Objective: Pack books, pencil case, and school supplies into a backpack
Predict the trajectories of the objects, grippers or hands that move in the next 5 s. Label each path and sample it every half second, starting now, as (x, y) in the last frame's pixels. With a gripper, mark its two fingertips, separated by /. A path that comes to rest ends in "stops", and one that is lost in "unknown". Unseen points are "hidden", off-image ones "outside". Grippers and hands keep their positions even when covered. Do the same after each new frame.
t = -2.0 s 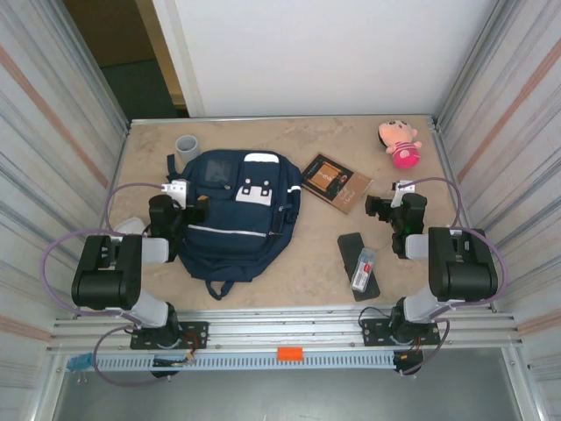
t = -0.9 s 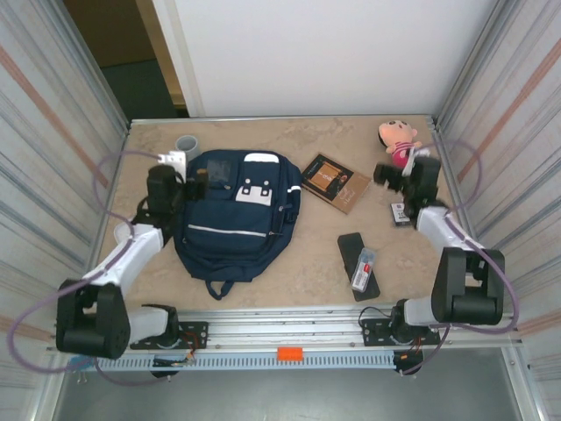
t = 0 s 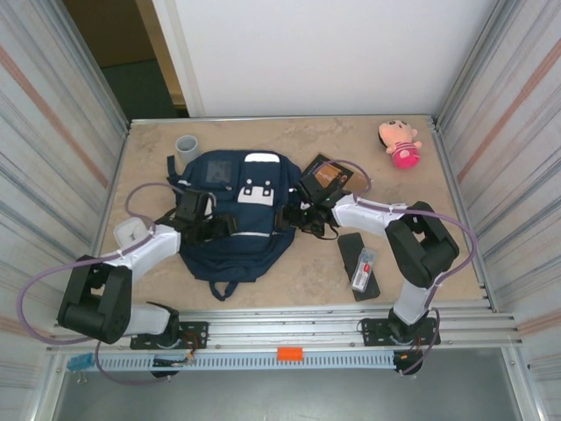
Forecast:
navy blue backpack: (239, 213) (249, 214) (254, 214) (255, 214) (255, 214) (251, 210) (244, 214) (241, 218) (241, 220) stops
robot's left gripper: (215, 230)/(232, 226) (248, 224)/(266, 226) (256, 216)/(263, 240) (260, 224)/(263, 250) (265, 224)/(267, 253) (266, 231)/(266, 231) (242, 208)/(242, 209) (228, 206)/(228, 207) stops
robot's right gripper: (282, 223)/(305, 228) (307, 206)/(330, 215) (312, 203)/(333, 209) (309, 204)/(331, 209) (309, 204)/(331, 208) (312, 206)/(334, 210) (311, 213)/(331, 206) (298, 230)/(314, 215) (298, 220)/(307, 208) (303, 216)/(304, 214) (305, 216)/(310, 208)

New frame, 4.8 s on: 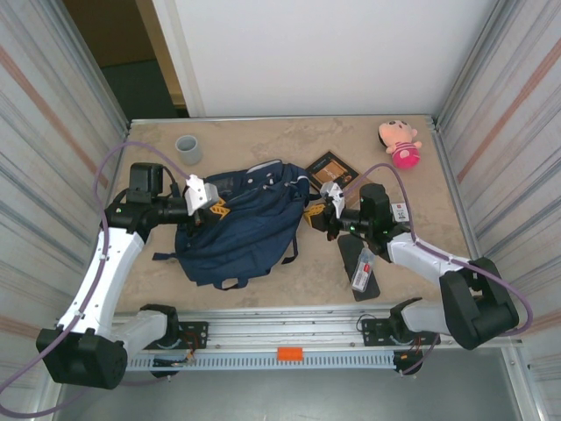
navy blue backpack: (240, 222) (240, 222) (239, 222) (239, 221) (239, 218) (239, 215) (239, 210) (241, 204) (246, 202) stops
robot's left gripper: (228, 208)/(228, 209) (228, 208)/(228, 209) (227, 208)/(228, 209) (226, 204)/(226, 205) (227, 203)/(227, 204) (227, 200)/(228, 201) (227, 193)/(228, 194) (242, 189)/(243, 189) (259, 196)/(259, 197) (255, 201)/(255, 202) (251, 200)/(251, 200)
robot's right gripper: (305, 214)/(305, 214) (300, 216)/(310, 201) (301, 217)/(303, 212) (302, 215)/(302, 215) (297, 219)/(300, 211) (300, 212)/(300, 212) (293, 223)/(293, 223) (285, 224)/(285, 224) (282, 217)/(293, 222) (287, 206)/(301, 218) (282, 206)/(285, 208)

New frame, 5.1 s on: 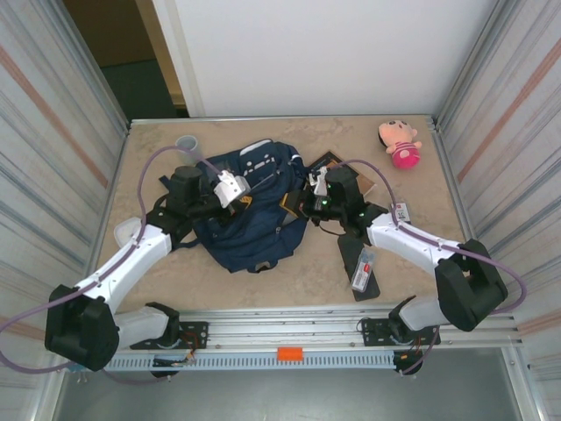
navy blue backpack: (249, 204) (245, 207) (244, 207) (243, 207) (243, 207) (243, 207) (243, 208) (249, 209) (251, 207) (258, 204) (266, 200)
robot's left gripper: (249, 196)/(250, 197) (236, 193)/(251, 203) (248, 232)/(262, 236) (258, 238)/(272, 240) (252, 240)/(267, 241) (256, 238)/(267, 238) (259, 237)/(259, 237) (248, 244)/(249, 244) (238, 242)/(238, 242) (247, 239)/(247, 240) (230, 217)/(230, 217)
robot's right gripper: (281, 203)/(282, 203) (275, 205)/(276, 205) (271, 203)/(271, 203) (273, 205)/(273, 206) (271, 204)/(271, 204) (270, 206)/(271, 206) (272, 208)/(272, 208) (284, 204)/(284, 204) (276, 198)/(284, 205) (274, 215)/(274, 215) (285, 179)/(285, 179)

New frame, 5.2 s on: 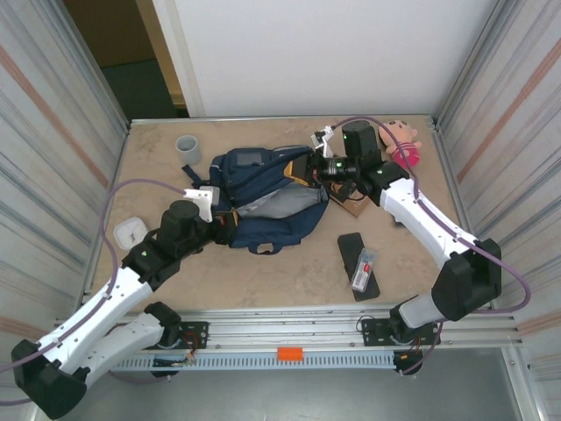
navy blue backpack: (269, 198) (273, 206) (282, 204) (286, 212) (271, 219) (256, 225) (242, 221) (229, 209) stops
robot's left gripper: (233, 213)/(233, 213) (255, 233)/(255, 233) (256, 238)/(256, 238) (231, 226)/(231, 226) (207, 212)/(218, 210) (178, 199)/(202, 193) (171, 198)/(196, 191) (192, 226)/(210, 217) (198, 241)/(212, 232) (191, 241)/(205, 232) (190, 228)/(204, 220)
robot's right gripper: (286, 171)/(288, 173) (271, 205)/(282, 212) (291, 198)/(292, 199) (289, 179)/(290, 180) (293, 171)/(293, 171) (261, 184)/(262, 184) (228, 198)/(229, 198) (241, 222)/(251, 228) (263, 234)/(277, 239) (273, 197)/(285, 199) (259, 227)/(270, 228)

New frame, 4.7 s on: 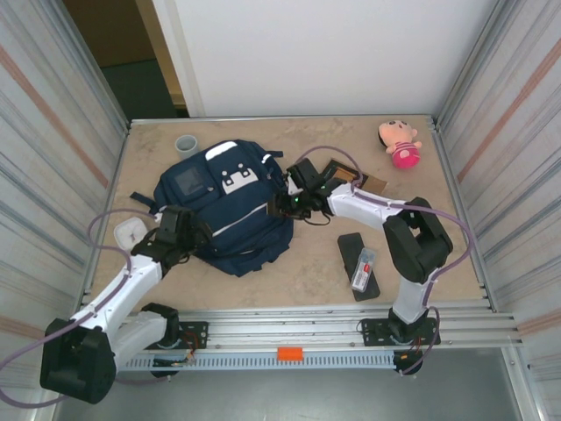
brown and black book: (349, 188) (349, 188) (349, 188) (344, 191) (326, 202) (324, 203) (324, 203) (325, 203) (326, 202) (326, 194) (320, 182)
robot's left gripper: (191, 240)/(205, 231) (193, 220)/(208, 213) (222, 207)/(238, 203) (222, 207)/(239, 202) (232, 203)/(248, 199) (273, 196)/(288, 195) (292, 200)/(306, 198) (298, 204)/(312, 202) (304, 201)/(317, 198) (314, 195)/(322, 193) (313, 194)/(317, 194)
robot's right gripper: (270, 211)/(281, 212) (270, 214)/(283, 215) (361, 161)/(376, 165) (350, 191)/(365, 196) (309, 212)/(324, 217) (344, 182)/(361, 186) (345, 206)/(349, 207) (348, 206)/(349, 206) (347, 206)/(349, 206) (345, 207)/(346, 208) (346, 189)/(355, 194)

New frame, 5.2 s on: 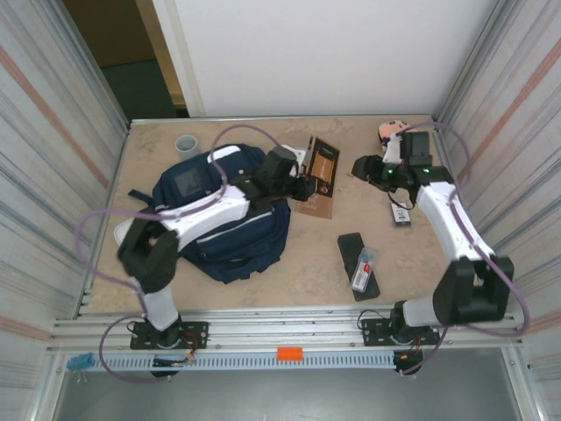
brown and black book: (317, 178) (305, 182) (298, 188) (300, 192) (305, 201) (311, 210) (303, 229) (287, 244) (287, 232) (289, 221) (292, 213)
robot's left gripper: (311, 181)/(314, 182) (292, 196)/(294, 198) (286, 196)/(287, 198) (290, 198)/(291, 200) (287, 195)/(289, 197) (264, 194)/(276, 204) (255, 224)/(262, 252) (261, 234)/(264, 256) (256, 236)/(257, 240) (261, 224)/(262, 228) (260, 217)/(262, 221)
robot's right gripper: (354, 169)/(365, 175) (337, 185)/(353, 181) (320, 199)/(335, 198) (308, 204)/(317, 199) (315, 215)/(319, 204) (333, 206)/(335, 206) (319, 238)/(321, 234) (308, 246)/(308, 242) (320, 223)/(336, 197) (322, 224)/(337, 204) (339, 219)/(357, 198)

